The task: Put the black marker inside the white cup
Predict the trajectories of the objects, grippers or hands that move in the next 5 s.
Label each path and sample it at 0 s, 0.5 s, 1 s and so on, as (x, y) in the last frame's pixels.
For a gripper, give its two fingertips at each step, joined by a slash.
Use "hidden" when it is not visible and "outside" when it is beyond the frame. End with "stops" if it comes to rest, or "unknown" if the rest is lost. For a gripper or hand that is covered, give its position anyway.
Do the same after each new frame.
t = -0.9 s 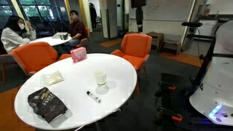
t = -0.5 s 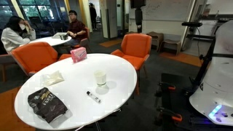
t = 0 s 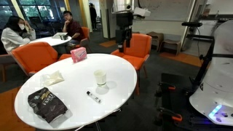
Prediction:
black and white marker: (94, 97) (94, 97) (94, 97) (94, 97) (94, 97) (93, 98) (97, 90) (105, 75) (108, 66) (104, 69) (102, 71)
gripper: (127, 47)/(122, 51) (118, 68)/(110, 75) (110, 82)/(102, 90) (103, 88)/(93, 98) (100, 93)/(91, 103) (96, 98)/(92, 103) (99, 95)/(97, 97) (110, 75)/(108, 77) (112, 65)/(110, 66) (107, 70)/(104, 71) (105, 71)/(102, 72)

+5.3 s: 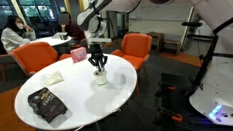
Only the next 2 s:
black and white marker: (101, 71) (100, 75) (101, 77) stops
gripper: (103, 71)/(100, 72) (102, 72)/(99, 72) (104, 69)/(94, 71) (108, 59)/(98, 63) (109, 55)/(103, 60)

